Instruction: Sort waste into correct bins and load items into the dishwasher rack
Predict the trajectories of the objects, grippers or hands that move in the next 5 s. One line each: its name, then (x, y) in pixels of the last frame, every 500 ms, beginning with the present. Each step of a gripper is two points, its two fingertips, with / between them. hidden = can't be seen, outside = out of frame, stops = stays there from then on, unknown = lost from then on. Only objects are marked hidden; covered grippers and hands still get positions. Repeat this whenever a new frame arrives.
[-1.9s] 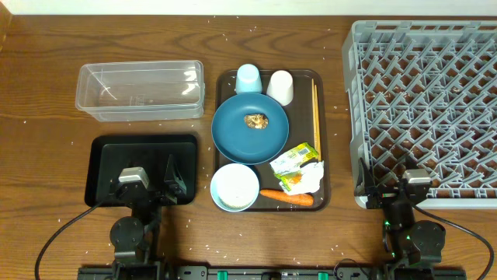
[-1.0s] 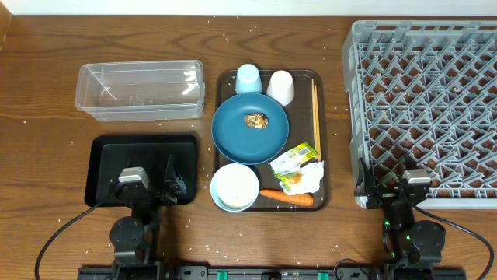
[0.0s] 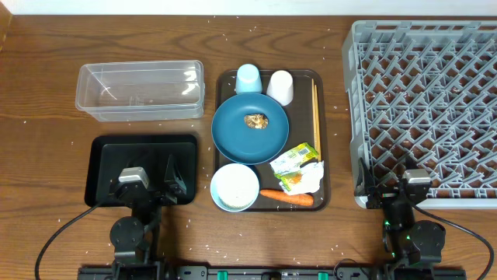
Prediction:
robot's left gripper: (133, 162)/(171, 156) (133, 162)/(171, 156) (133, 162)/(171, 156) (180, 164)/(200, 164) (196, 166)/(210, 174) (172, 172)/(203, 160) (206, 174)/(242, 172) (226, 188)/(266, 183) (233, 182)/(270, 177) (234, 186)/(269, 182) (243, 184)/(261, 182)

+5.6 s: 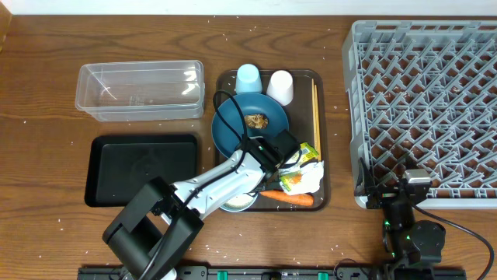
light blue bowl: (235, 187) (234, 187) (233, 186) (232, 185) (218, 177) (179, 162) (165, 157) (165, 154) (170, 156) (166, 154) (163, 151)
white rice: (235, 188) (235, 188) (234, 187) (233, 186) (218, 177) (179, 163) (160, 159) (158, 159) (162, 164) (158, 165) (155, 166)
robot's left gripper: (248, 183)/(259, 181) (249, 185)/(255, 184) (251, 185)/(252, 185) (256, 181)/(257, 181) (248, 170)/(249, 170) (196, 147)/(197, 147) (179, 138)/(179, 138) (173, 138)/(173, 137) (175, 139)/(176, 138) (177, 137)/(177, 137) (165, 135)/(165, 134)

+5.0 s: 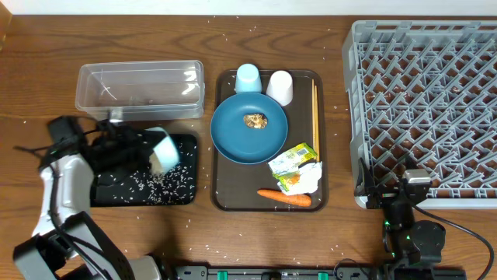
light blue bowl: (162, 151) (148, 148) (147, 144) (144, 140) (144, 138) (148, 142) (151, 149) (149, 154) (148, 144) (148, 137) (144, 132)
white rice: (155, 166) (140, 178) stops
robot's left gripper: (162, 134)/(162, 134) (148, 133)/(148, 133) (145, 129)/(144, 129) (139, 124)/(139, 124) (140, 124)/(140, 123) (145, 127)/(144, 126) (148, 131)/(148, 131) (146, 141)/(146, 140) (146, 129)/(146, 128) (142, 120)/(141, 119) (124, 96)/(124, 96)

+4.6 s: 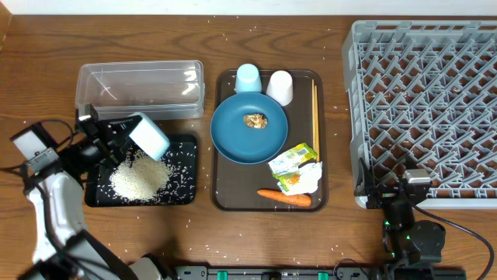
light blue bowl: (148, 136) (143, 130) (139, 125) (152, 140) (157, 147) (147, 131) (140, 123) (130, 117) (130, 117) (85, 100) (75, 104)
robot's left gripper: (139, 117)/(139, 116) (126, 99)/(126, 98) (133, 108)/(133, 108) (130, 104)/(130, 103) (145, 124)/(144, 123) (140, 111)/(139, 111) (138, 111)/(137, 111) (123, 103)/(122, 103) (147, 123)/(147, 124) (64, 82)/(63, 81) (70, 91)/(70, 91)

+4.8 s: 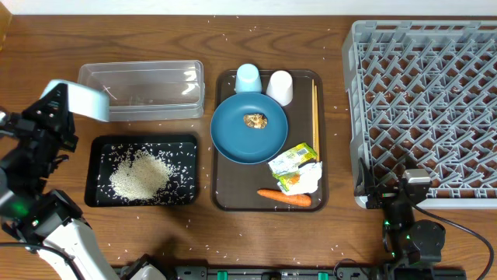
light blue bowl: (76, 100) (75, 109) (75, 154) (79, 169) hidden hidden (155, 163) (188, 176) (221, 180) (232, 184) (232, 188)
robot's left gripper: (64, 87)/(64, 87) (77, 97)/(77, 96) (75, 137)/(75, 137) (76, 150)/(77, 150) (132, 156)/(133, 156) (143, 163)/(144, 162) (162, 154)/(163, 153) (213, 170)/(214, 170) (244, 181)/(245, 181) (256, 183)/(256, 183) (251, 186)/(255, 186)

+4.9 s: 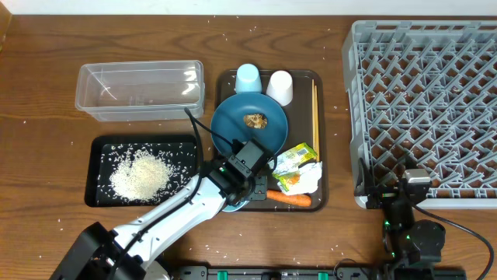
robot's left gripper: (253, 186)/(254, 186) (249, 185)/(258, 185) (253, 175)/(266, 174) (242, 175)/(278, 175) (235, 177)/(274, 181) (254, 144)/(293, 152) (266, 132)/(297, 140) (268, 142)/(287, 146) (270, 142)/(285, 146) (269, 145)/(284, 149) (279, 149)/(281, 150)

